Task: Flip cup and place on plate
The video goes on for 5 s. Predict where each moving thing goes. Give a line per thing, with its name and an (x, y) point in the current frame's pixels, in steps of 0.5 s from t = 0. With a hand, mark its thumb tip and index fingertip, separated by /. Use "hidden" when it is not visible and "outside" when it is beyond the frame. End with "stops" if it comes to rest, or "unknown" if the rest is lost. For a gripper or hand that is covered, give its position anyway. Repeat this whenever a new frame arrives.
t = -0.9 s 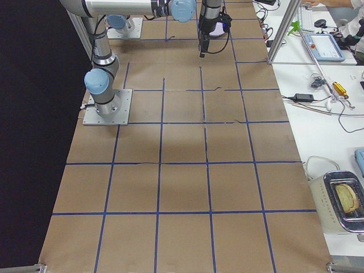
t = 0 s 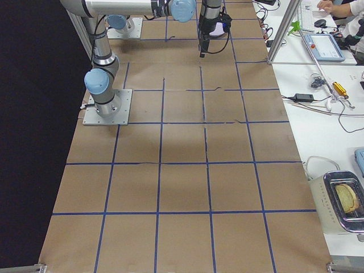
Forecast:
human hand: (320, 9)/(317, 7) (320, 11)/(317, 10) (320, 13)/(317, 12) stops

